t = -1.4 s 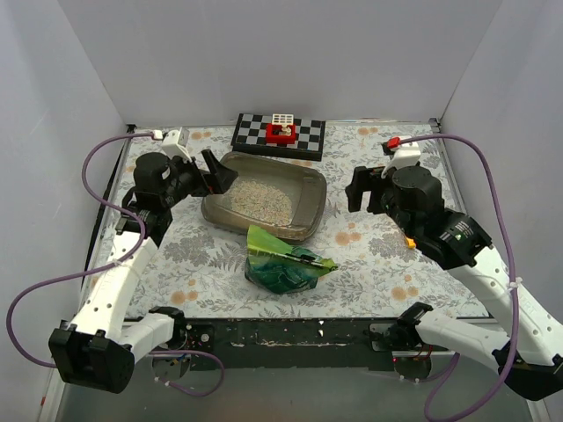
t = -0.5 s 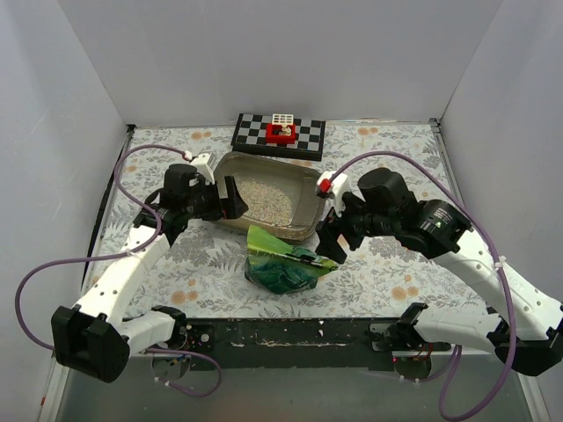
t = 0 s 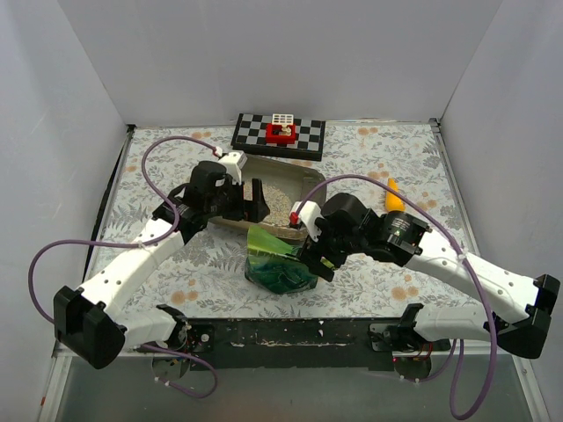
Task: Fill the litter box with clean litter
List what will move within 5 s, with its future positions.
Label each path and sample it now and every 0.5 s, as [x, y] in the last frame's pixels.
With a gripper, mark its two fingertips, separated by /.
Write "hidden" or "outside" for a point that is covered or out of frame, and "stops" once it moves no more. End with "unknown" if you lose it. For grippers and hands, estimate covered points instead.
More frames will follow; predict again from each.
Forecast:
green litter bag: [283, 265] [283, 264] [283, 263] [283, 263] [283, 264] [283, 264] [283, 263] [283, 256] [283, 252] [281, 261] [278, 262]
black bag clip: [304, 259] [302, 256] [301, 252] [337, 237] [357, 235] [344, 245] stops
robot's left gripper: [239, 206]/[269, 210] [238, 206]/[268, 211] [236, 208]/[266, 213] [224, 221]/[256, 220] [236, 240]/[264, 228] [247, 238]/[272, 224] [250, 236]/[268, 222] [268, 227]/[270, 225] [265, 224]/[265, 224] [258, 235]/[259, 236] [257, 239]/[257, 240]
robot's right gripper: [310, 270]/[321, 243] [301, 269]/[311, 246] [306, 259]/[306, 258] [337, 224]/[338, 223] [355, 232]/[356, 231] [347, 233]/[361, 232] [349, 236]/[363, 236] [353, 234]/[367, 234] [342, 224]/[353, 218] [320, 228]/[326, 214] [304, 250]/[307, 229]

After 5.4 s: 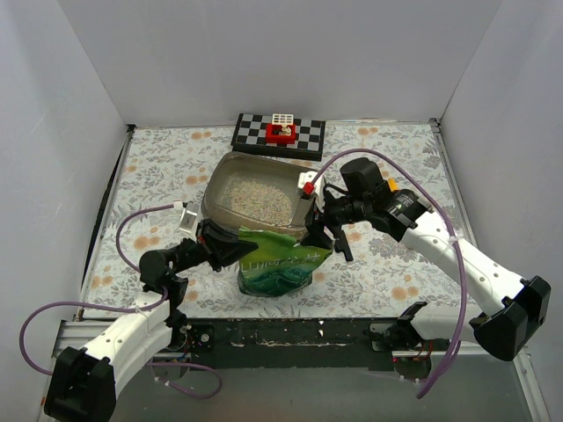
robot's right gripper: [300, 242]/[304, 220] [299, 239]/[303, 217] [298, 237]/[302, 214] [298, 243]/[301, 221] [299, 251]/[300, 230] [298, 266]/[296, 248] [299, 256]/[299, 256] [311, 209]/[311, 209] [323, 212]/[323, 212] [312, 239]/[312, 239] [306, 247]/[306, 247]

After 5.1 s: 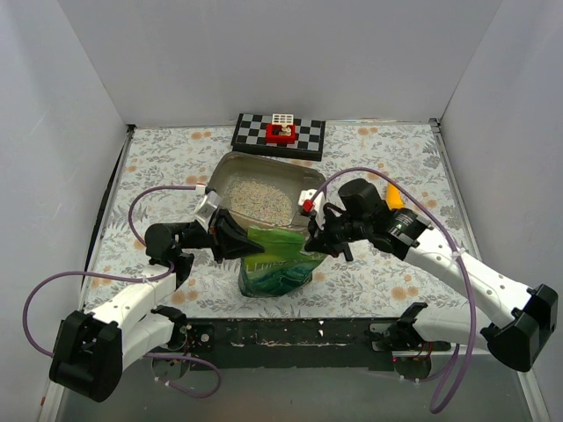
green litter bag: [278, 262] [277, 264] [275, 266] [274, 267] [274, 270] [274, 270] [274, 271] [275, 273] [276, 274] [280, 276] [280, 278]
robot's left gripper: [265, 246]/[264, 248] [262, 248]/[262, 250] [262, 244]/[262, 249] [264, 212]/[265, 232] [280, 208]/[285, 228] [285, 240]/[296, 263] [269, 236]/[279, 254] [274, 252]/[275, 255] [262, 260]/[262, 263] stops
robot's right gripper: [304, 248]/[304, 248] [291, 247]/[291, 247] [292, 251]/[293, 244] [300, 251]/[303, 239] [301, 250]/[305, 238] [300, 248]/[305, 237] [300, 247]/[304, 236] [303, 248]/[306, 237] [317, 252]/[320, 238] [310, 238]/[315, 219] [305, 252]/[307, 232]

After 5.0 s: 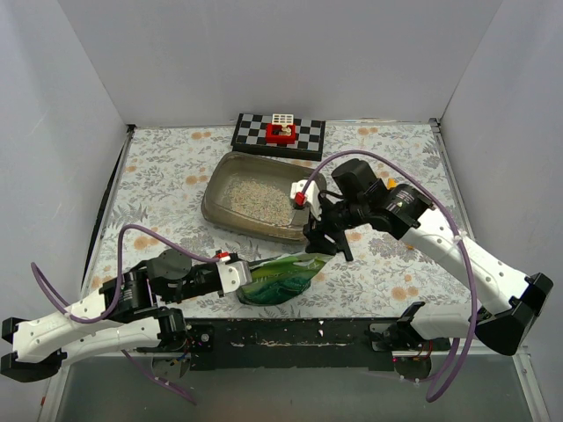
green litter bag: [280, 278] [279, 278] [278, 277] [272, 266] [262, 266] [260, 256] [257, 244] [251, 247] [250, 251] stops
robot's left gripper: [260, 264]/[261, 267] [262, 263]/[263, 266] [266, 263]/[266, 266] [243, 235]/[245, 238] [230, 219]/[232, 221] [252, 221]/[254, 223] [243, 204]/[244, 206] [235, 208]/[237, 210] [239, 216]/[240, 219] stops
robot's right gripper: [305, 250]/[307, 230] [306, 261]/[307, 242] [295, 262]/[295, 261] [280, 237]/[280, 237] [254, 225]/[254, 225] [279, 236]/[279, 236] [276, 235]/[276, 235] [263, 242]/[263, 242] [271, 231]/[284, 221] [272, 263]/[280, 249] [272, 251]/[274, 248]

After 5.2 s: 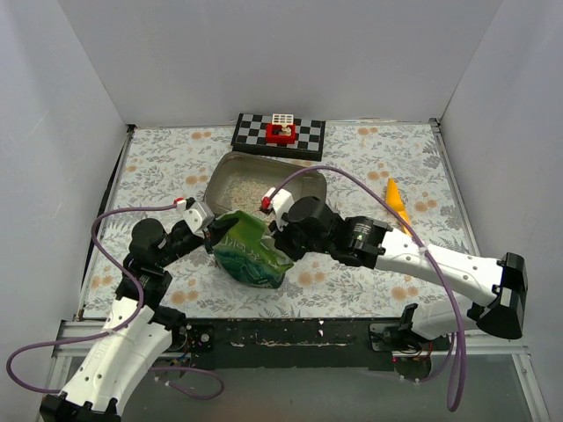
robot's right gripper: [276, 243]/[276, 243] [273, 242]/[273, 242] [269, 243]/[269, 243] [267, 243]/[271, 238] [265, 247]/[270, 240] [264, 246]/[269, 239] [263, 244]/[267, 239] [266, 240]/[266, 240] [250, 255]/[250, 255] [260, 255]/[261, 254] [281, 233]/[281, 233]

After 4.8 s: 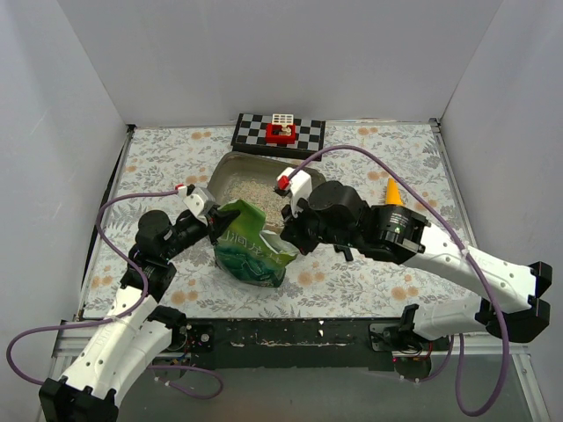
yellow scoop: [398, 208] [398, 208] [398, 208] [398, 208] [398, 208] [398, 208] [398, 208] [397, 209] [401, 208] [377, 179] [336, 162]
robot's left gripper: [237, 208]/[239, 210] [237, 208]/[239, 210] [238, 212]/[240, 214] [240, 214]/[241, 216] [239, 210]/[241, 212] [239, 210]/[245, 217] [221, 191]/[246, 216] [230, 186]/[254, 210] [233, 181]/[259, 200] [244, 166]/[272, 177] [261, 174]/[285, 166]
robot's right gripper: [281, 235]/[281, 235] [278, 246]/[278, 246] [259, 256]/[259, 256] [259, 255]/[272, 241] [280, 237]/[296, 222] [368, 219]/[397, 218] [395, 225]/[421, 231] [392, 232]/[413, 237] [402, 234]/[407, 236] [380, 209]/[385, 208] [357, 196]/[362, 192]

